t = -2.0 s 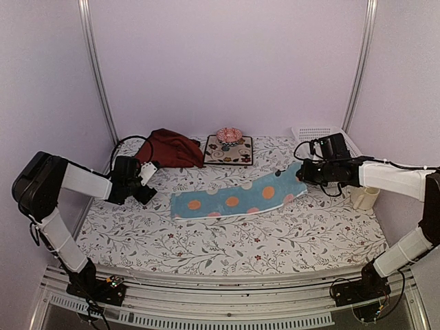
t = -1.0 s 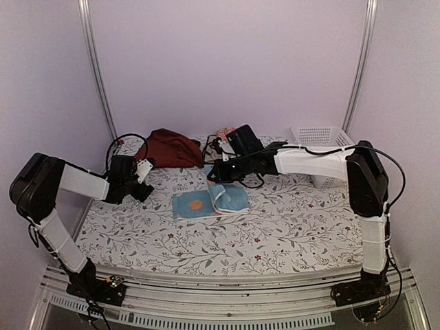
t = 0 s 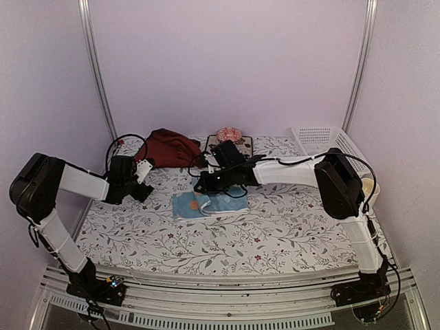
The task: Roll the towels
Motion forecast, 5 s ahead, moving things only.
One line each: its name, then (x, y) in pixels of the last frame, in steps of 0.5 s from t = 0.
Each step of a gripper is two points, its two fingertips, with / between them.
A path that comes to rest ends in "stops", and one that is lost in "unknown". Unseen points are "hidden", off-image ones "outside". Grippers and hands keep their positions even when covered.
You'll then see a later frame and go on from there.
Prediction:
robot's left gripper: (131, 172)/(148, 187) (131, 171)/(148, 187) (131, 171)/(148, 187) (131, 170)/(148, 186) (154, 154)/(168, 168) (173, 176)/(181, 180) (176, 186)/(185, 188) (180, 187)/(186, 189) (182, 190)/(186, 191) (183, 191)/(183, 191) (182, 179)/(182, 179)
robot's right gripper: (196, 190)/(196, 190) (187, 195)/(192, 195) (179, 196)/(185, 196) (177, 196)/(185, 195) (194, 196)/(208, 191) (231, 186)/(252, 181) (233, 195)/(254, 189) stops

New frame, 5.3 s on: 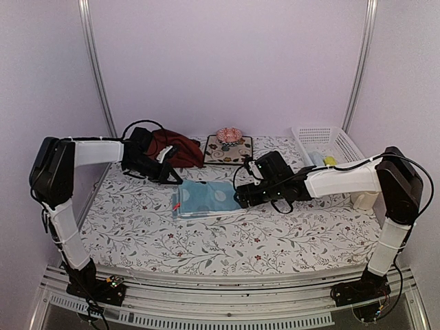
robot's left gripper: (181, 182)/(181, 182) (178, 183)/(180, 182) (169, 184)/(178, 185) (174, 204)/(182, 206) (170, 196)/(181, 207) (164, 175)/(162, 201) (176, 194)/(167, 211) (181, 202)/(173, 214) (182, 197)/(175, 208) (183, 202)/(176, 212) (182, 205)/(176, 213)

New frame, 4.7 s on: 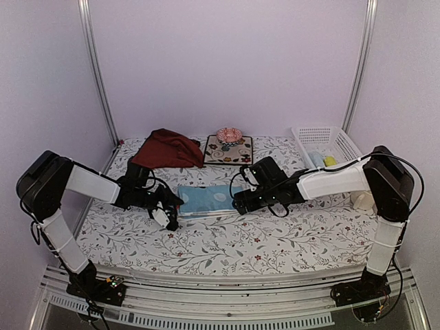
robot's left gripper: (183, 203)/(176, 211) (182, 206)/(177, 213) (181, 209)/(178, 212) (180, 210)/(180, 210) (178, 208)/(177, 208) (175, 213)/(175, 213) (176, 206)/(169, 216) (176, 170)/(175, 188) (179, 170)/(184, 189) (171, 174)/(177, 192) (166, 153)/(176, 176)
robot's right gripper: (234, 205)/(255, 198) (233, 205)/(254, 198) (234, 205)/(254, 198) (233, 205)/(254, 198) (233, 205)/(254, 198) (233, 205)/(254, 198) (232, 206)/(253, 199) (237, 199)/(257, 196) (235, 198)/(256, 196) (235, 198)/(255, 195) (234, 194)/(254, 190)

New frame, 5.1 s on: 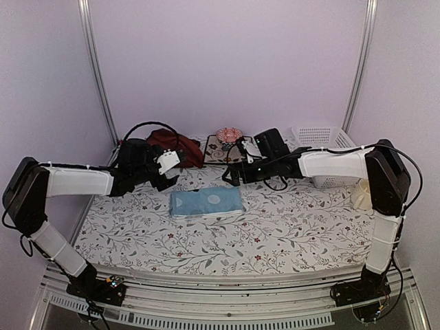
blue polka-dot towel: (207, 203) (207, 203) (207, 203) (210, 206) (214, 211) (215, 213) (215, 209) stops
robot's left gripper: (167, 152)/(178, 177) (169, 180)/(177, 203) (168, 179)/(176, 202) (166, 154)/(177, 178) (169, 178)/(174, 205) (178, 181)/(180, 206) (191, 159)/(196, 181) (164, 132)/(178, 156) (164, 196)/(169, 226) (182, 221)/(178, 246) (198, 223)/(191, 243)
robot's right gripper: (224, 179)/(243, 175) (210, 185)/(228, 181) (212, 191)/(230, 188) (227, 198)/(246, 197) (213, 214)/(235, 210) (224, 201)/(248, 193) (234, 202)/(257, 193) (236, 206)/(256, 187) (230, 221)/(243, 195) (227, 231)/(236, 202) (226, 227)/(237, 198)

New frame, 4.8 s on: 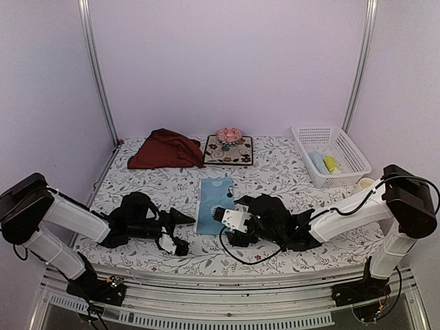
blue polka-dot towel: (215, 206) (215, 206) (215, 206) (215, 210) (215, 215) (215, 217) (214, 218) (213, 218) (212, 216) stops
robot's left gripper: (195, 221)/(188, 243) (204, 221)/(199, 235) (203, 227)/(202, 230) (202, 235)/(202, 235) (199, 240)/(199, 240) (199, 241)/(199, 241) (200, 229)/(193, 245) (193, 218)/(184, 246) (189, 219)/(182, 247) (188, 223)/(182, 249) (188, 230)/(183, 251)
robot's right gripper: (226, 231)/(236, 203) (225, 222)/(237, 193) (226, 223)/(238, 193) (228, 241)/(233, 212) (224, 252)/(224, 226) (225, 245)/(225, 236) (224, 244)/(224, 243) (221, 242)/(221, 241) (220, 240)/(220, 240) (221, 238)/(221, 237) (223, 237)/(223, 237)

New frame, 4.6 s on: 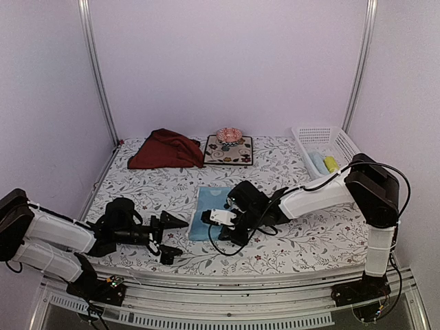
blue polka-dot towel: (212, 214) (212, 212) (213, 210) (213, 208) (213, 208) (213, 207) (213, 206) stops
robot's left gripper: (188, 224)/(182, 250) (190, 230)/(184, 251) (196, 233)/(191, 245) (201, 228)/(194, 237) (203, 223)/(196, 233) (202, 220)/(194, 228) (197, 224)/(195, 226) (197, 224)/(197, 225) (197, 221)/(197, 222) (195, 227)/(193, 228) (196, 224)/(194, 228)
robot's right gripper: (221, 237)/(221, 237) (224, 237)/(224, 236) (224, 231)/(224, 231) (222, 229)/(222, 228) (223, 228)/(223, 227) (222, 228)/(223, 226) (222, 227)/(225, 224) (235, 223)/(241, 209) (226, 236)/(226, 217) (220, 230)/(219, 212) (215, 238)/(211, 221)

